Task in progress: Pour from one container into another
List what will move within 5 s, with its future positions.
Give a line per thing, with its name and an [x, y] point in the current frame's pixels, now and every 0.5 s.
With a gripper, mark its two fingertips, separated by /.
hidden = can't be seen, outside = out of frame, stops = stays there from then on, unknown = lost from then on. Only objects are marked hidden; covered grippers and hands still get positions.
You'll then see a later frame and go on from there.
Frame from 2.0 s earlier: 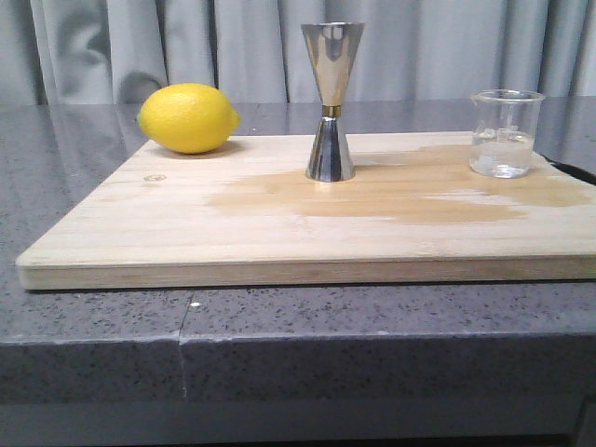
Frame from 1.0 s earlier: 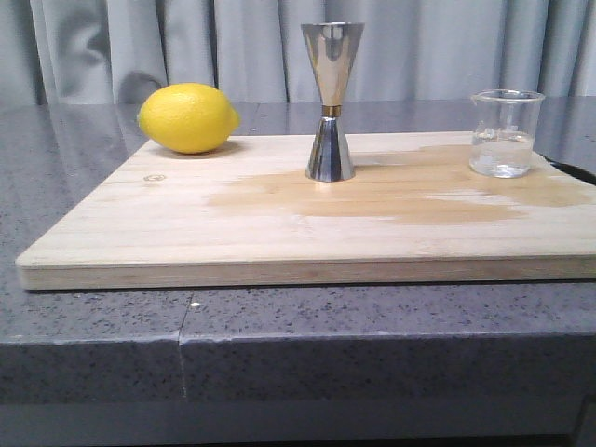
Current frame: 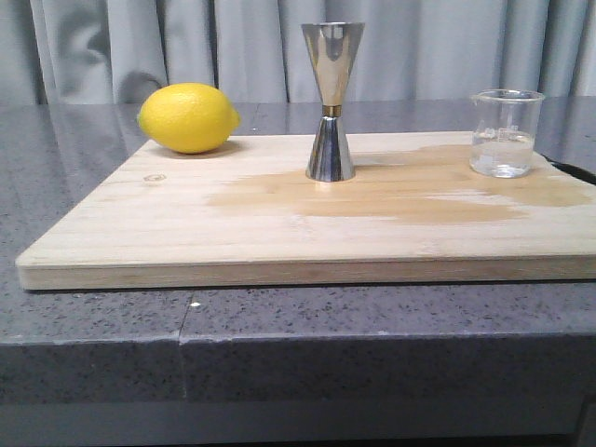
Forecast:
steel double-cone jigger: [332, 102] [332, 102] [332, 102] [332, 102] [332, 102] [332, 102] [332, 102] [332, 102] [332, 102] [332, 102] [342, 73]
robot's left gripper: outside outside outside outside outside outside [175, 82]/[199, 71] [296, 103]/[322, 98] [354, 76]/[380, 71] [356, 79]/[374, 75] [365, 67]/[380, 63]

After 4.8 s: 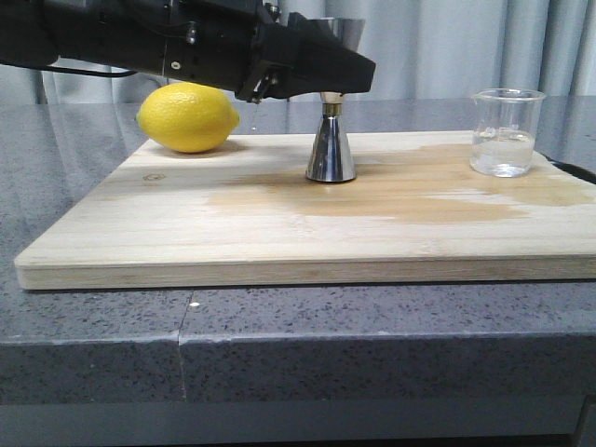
steel double-cone jigger: [332, 101] [356, 33] stops
small clear glass beaker: [505, 133] [505, 133] [505, 133] [505, 133] [505, 133] [502, 133] [497, 122] hidden hidden hidden hidden
robot's left gripper: [357, 80]/[373, 77] [385, 15]/[400, 8] stops
robot's right gripper: outside outside [544, 66]/outside [482, 119]/[567, 115] [453, 130]/[534, 126] [443, 141]/[507, 137] [452, 132]/[498, 130] outside outside outside outside

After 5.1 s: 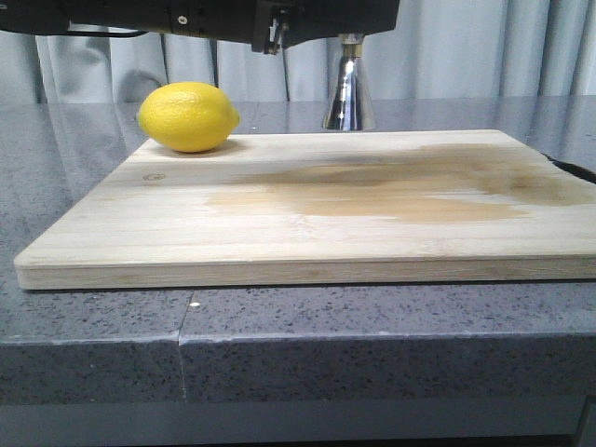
small clear glass beaker: hidden hidden hidden hidden hidden hidden hidden [542, 14] [508, 73] [486, 117] [483, 123]
robot's right gripper: outside outside outside outside outside outside outside [499, 18]/[547, 17] [469, 83]/[514, 82] [446, 132]/[489, 128] [441, 143]/[487, 138]

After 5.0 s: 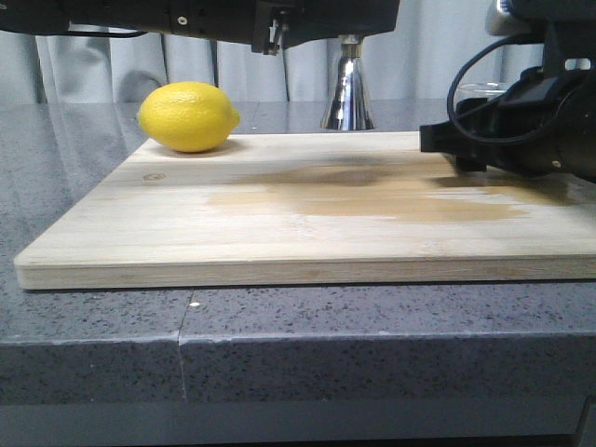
steel double-cone jigger: [351, 33] [351, 33] [351, 33] [352, 48] [353, 75] [353, 100] [352, 102] stops
robot's left gripper: [385, 16]/[399, 9] [385, 16]/[399, 9] [385, 16]/[399, 9] [385, 16]/[399, 10] [384, 76]/[397, 75] [387, 82]/[398, 83] [389, 85]/[400, 86] [359, 111]/[375, 115] [252, 27]/[266, 29] outside outside
robot's right gripper: [441, 143]/[487, 138] [435, 137]/[502, 132] [490, 143]/[566, 139] [530, 103]/outside [531, 105]/outside [531, 105]/outside [531, 105]/outside [518, 94]/outside outside outside outside

